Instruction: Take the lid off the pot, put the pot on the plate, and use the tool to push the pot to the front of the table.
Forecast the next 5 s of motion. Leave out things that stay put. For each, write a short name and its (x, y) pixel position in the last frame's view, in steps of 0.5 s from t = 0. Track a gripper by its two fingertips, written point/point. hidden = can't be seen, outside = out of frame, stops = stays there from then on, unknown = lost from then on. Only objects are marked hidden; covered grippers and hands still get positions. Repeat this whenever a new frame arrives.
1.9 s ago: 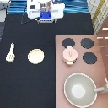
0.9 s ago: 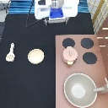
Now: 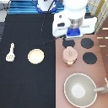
pink pot lid: (70, 54) (70, 54) (70, 54) (70, 54) (70, 54) (71, 54) (71, 52) (71, 50) (70, 44) (70, 37) (69, 33)
gripper: (64, 39)/(79, 38) (67, 49)/(81, 48) (68, 55)/(80, 53) (67, 55)/(79, 54) (67, 55)/(79, 54) (69, 55)/(77, 54) (72, 54)/(73, 53) (70, 50)/(71, 50) (70, 43)/(72, 43) (70, 35)/(71, 35) (67, 34)/(69, 34)

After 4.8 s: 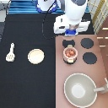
pink pot lid: (69, 33) (68, 34) (66, 38) (66, 42) (66, 42) (65, 42) (65, 42) (65, 42) hidden hidden hidden
gripper: (68, 34)/(69, 34) (67, 34)/(68, 34) (65, 40)/(66, 40) (65, 42)/(66, 42) (66, 43)/(67, 43) (66, 41)/(69, 41) (65, 36)/(76, 35) (64, 37)/(77, 36) (60, 42)/(74, 42) (57, 49)/(70, 50) (58, 53)/(69, 53)

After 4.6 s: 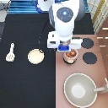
pink pot with food: (71, 55) (70, 55) (70, 55) (72, 54) (73, 54) (74, 54) (69, 53) (60, 52) (52, 49) (47, 46) (42, 45)
gripper: (58, 50)/(70, 51) (58, 53)/(69, 53) (58, 53)/(69, 54) (62, 53)/(69, 53) (66, 53)/(68, 52) (67, 53)/(69, 53) (62, 53)/(64, 53) (51, 50)/(53, 50) (43, 48)/(45, 48) (40, 44)/(42, 44) (31, 43)/(33, 43)

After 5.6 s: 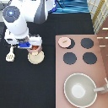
pink pot with food: (34, 47) (33, 51) (34, 53) (36, 54) stops
gripper: (26, 46)/(28, 46) (25, 49)/(27, 49) (27, 52)/(28, 52) (29, 53)/(31, 53) (29, 54)/(31, 54) (29, 53)/(31, 53) (25, 51)/(32, 51) (14, 45)/(27, 46) (3, 41)/(16, 42) outside/(8, 41) outside/(11, 46)

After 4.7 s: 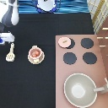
white slotted spatula: (11, 53) (11, 53) (11, 53) (11, 53) (11, 52) (10, 47) (11, 37) (18, 33) (25, 33) (35, 34) (38, 34)
gripper: outside/(8, 43) (2, 47)/(13, 48) (7, 49)/(17, 49) (8, 49)/(16, 49) (11, 49)/(14, 49) (9, 43)/(12, 43) (11, 34)/(14, 33) (18, 29)/(20, 29) (25, 30)/(27, 29) (34, 31)/(36, 30) (39, 30)/(41, 30)

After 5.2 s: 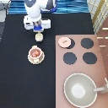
pink pot with food: (36, 54) (36, 57) (36, 63) (36, 69) (36, 70) (36, 70) (36, 70) (36, 70) (36, 73) (35, 79) (35, 84)
cream round plate: (36, 56) (36, 59) (37, 65) (37, 70) (37, 71) (37, 71) (37, 71) (37, 71) (37, 74) (36, 80) (36, 84)
white slotted spatula: (39, 34) (35, 39) (33, 46) (33, 52) (34, 51) (36, 47) (37, 46) (36, 50) (36, 56) (35, 62) (34, 66)
gripper: (38, 31)/(41, 31) (34, 36)/(36, 36) (33, 44)/(35, 44) (33, 49)/(35, 49) (33, 54)/(36, 54) (36, 46)/(38, 46) (36, 41)/(38, 41) (36, 47)/(38, 47) (35, 53)/(37, 53) (34, 59)/(36, 59) (35, 65)/(37, 65)

